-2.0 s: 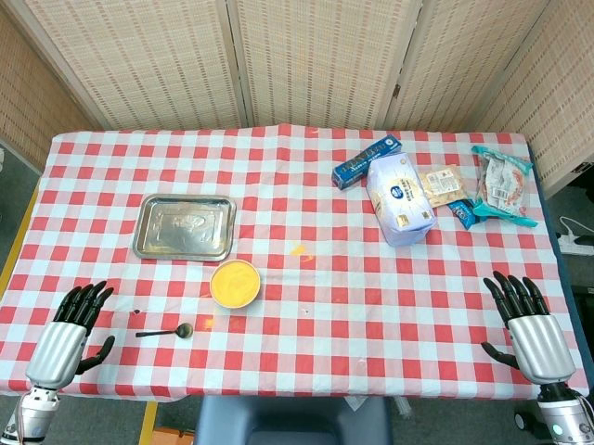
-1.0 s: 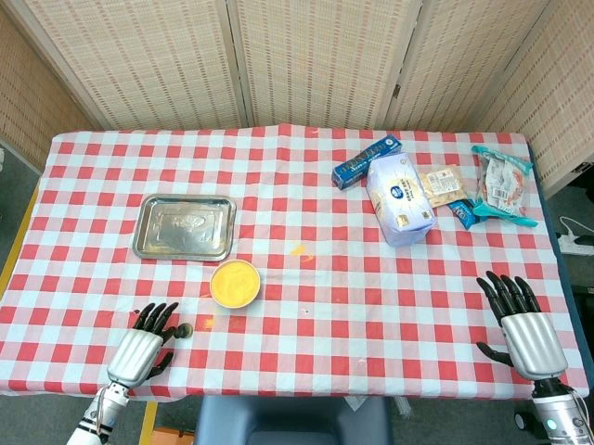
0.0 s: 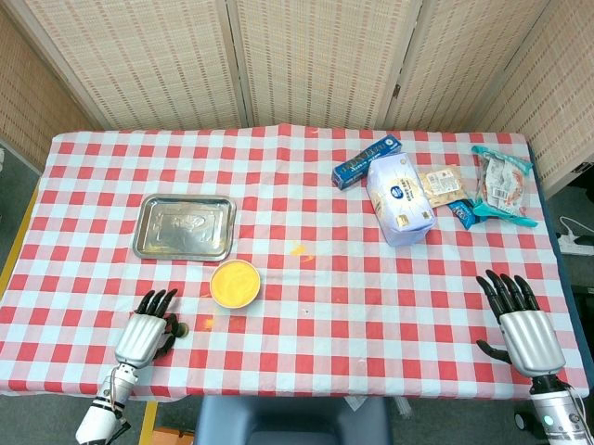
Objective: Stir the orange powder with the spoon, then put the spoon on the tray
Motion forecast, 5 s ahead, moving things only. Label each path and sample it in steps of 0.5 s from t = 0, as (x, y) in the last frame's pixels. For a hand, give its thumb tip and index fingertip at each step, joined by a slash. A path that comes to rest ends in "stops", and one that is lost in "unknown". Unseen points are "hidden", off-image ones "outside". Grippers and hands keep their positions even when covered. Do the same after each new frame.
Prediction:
dark metal spoon: (163, 331) (162, 329) (160, 328) (156, 329) (147, 327) (156, 318) (197, 302) (220, 285) (228, 279) stops
left robot hand: (174, 337)/(175, 326) (173, 335)/(175, 325) (173, 335)/(174, 323) (171, 333)/(172, 323) (165, 330)/(165, 322) (174, 323)/(176, 314) (212, 309)/(218, 299) (236, 294)/(247, 280) (244, 286)/(256, 272) (227, 285)/(235, 272) (206, 281)/(212, 269)
right robot hand: (477, 341)/(477, 277) (478, 341)/(478, 277) (476, 342)/(476, 277) (476, 342)/(476, 277) (475, 343)/(475, 278) (476, 344)/(475, 279) (480, 342)/(480, 278) (485, 337)/(488, 272) (486, 334)/(490, 269) (483, 336)/(485, 271) (480, 338)/(480, 274)

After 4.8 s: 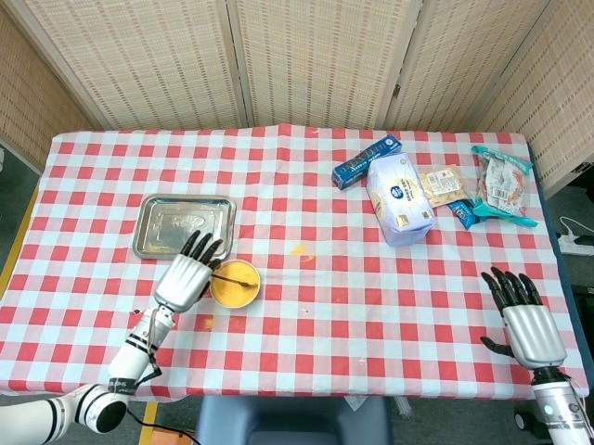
dark metal spoon: (228, 280) (228, 280) (228, 280) (228, 280) (229, 281) (229, 282) (229, 282) (226, 288) (225, 290) (218, 284) (218, 287)
left robot hand: (209, 282)/(215, 270) (201, 281)/(207, 269) (197, 278)/(202, 267) (198, 277)/(202, 267) (200, 276)/(204, 268) (201, 276)/(205, 269) (203, 278)/(207, 270) (203, 279)/(206, 272) (200, 281)/(204, 272) (194, 275)/(199, 265) (198, 281)/(202, 270)

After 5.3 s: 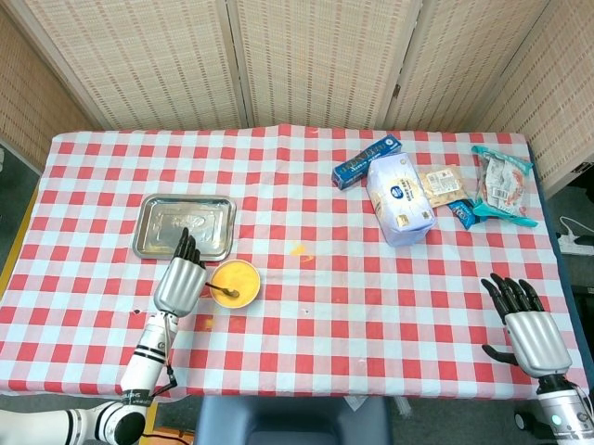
dark metal spoon: (217, 288) (219, 276) (226, 269) (216, 282) (218, 286) (223, 278) (225, 274) (223, 269) (224, 279) (220, 283) (219, 270)
left robot hand: (200, 284)/(204, 273) (209, 271)/(213, 258) (210, 264)/(214, 252) (200, 276)/(205, 264) (203, 281)/(208, 269) (210, 273)/(214, 260) (208, 268)/(214, 256) (206, 264)/(211, 253) (209, 274)/(214, 264) (205, 278)/(210, 266) (204, 265)/(208, 254)

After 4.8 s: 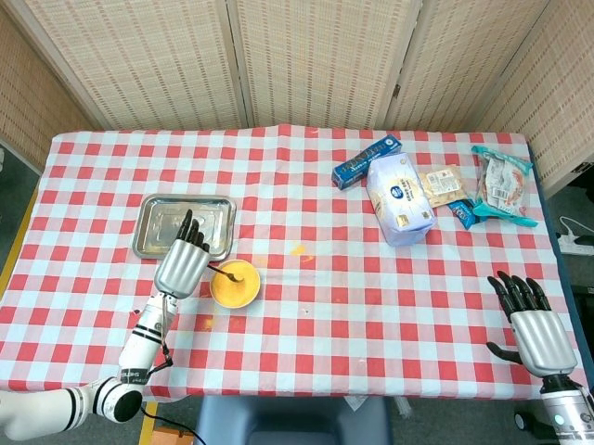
dark metal spoon: (218, 271) (220, 270) (214, 282) (211, 291) (211, 288) (212, 276) (216, 273) (208, 277) (204, 278) (209, 271) (195, 241)
left robot hand: (203, 265)/(208, 254) (204, 265)/(208, 255) (198, 276)/(203, 266) (194, 284)/(198, 273) (195, 281)/(199, 270) (197, 269)/(202, 257) (200, 266)/(205, 255) (195, 270)/(199, 259) (188, 272)/(193, 262) (189, 264)/(193, 253) (171, 237)/(174, 226)

